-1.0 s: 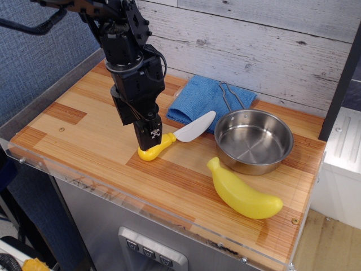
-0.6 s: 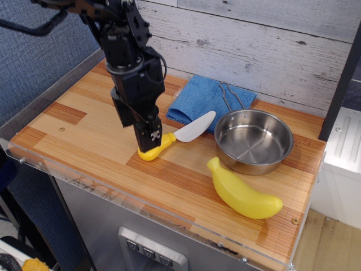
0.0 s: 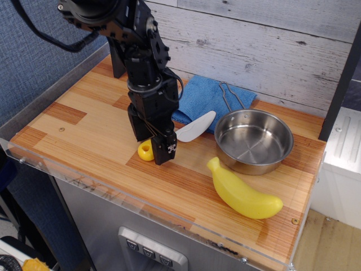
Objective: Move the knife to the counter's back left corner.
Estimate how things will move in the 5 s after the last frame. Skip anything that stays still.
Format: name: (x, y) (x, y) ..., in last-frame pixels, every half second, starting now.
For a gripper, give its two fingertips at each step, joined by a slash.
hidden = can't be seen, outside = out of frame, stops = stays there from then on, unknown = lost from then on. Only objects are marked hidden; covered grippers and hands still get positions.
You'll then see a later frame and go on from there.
toy knife with yellow handle: (178, 135) (176, 137) (173, 140) (167, 122) (146, 78) (136, 60) (127, 63) (124, 75) (122, 82) (122, 87) (122, 88)
black robot gripper: (142, 139)/(164, 161) (145, 143)/(164, 161) (145, 147)/(158, 159) (137, 129)/(151, 142) (115, 88)/(131, 100) (110, 69)/(126, 79) (105, 70)/(120, 78) (102, 83)/(116, 91) (100, 90)/(114, 99) (97, 91)/(117, 101) (95, 92)/(118, 103)

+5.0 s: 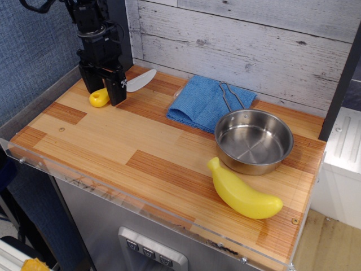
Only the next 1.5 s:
black robot gripper: (95, 92)/(118, 103) (94, 75)/(119, 86) (92, 57)/(120, 68) (94, 58)/(121, 69)

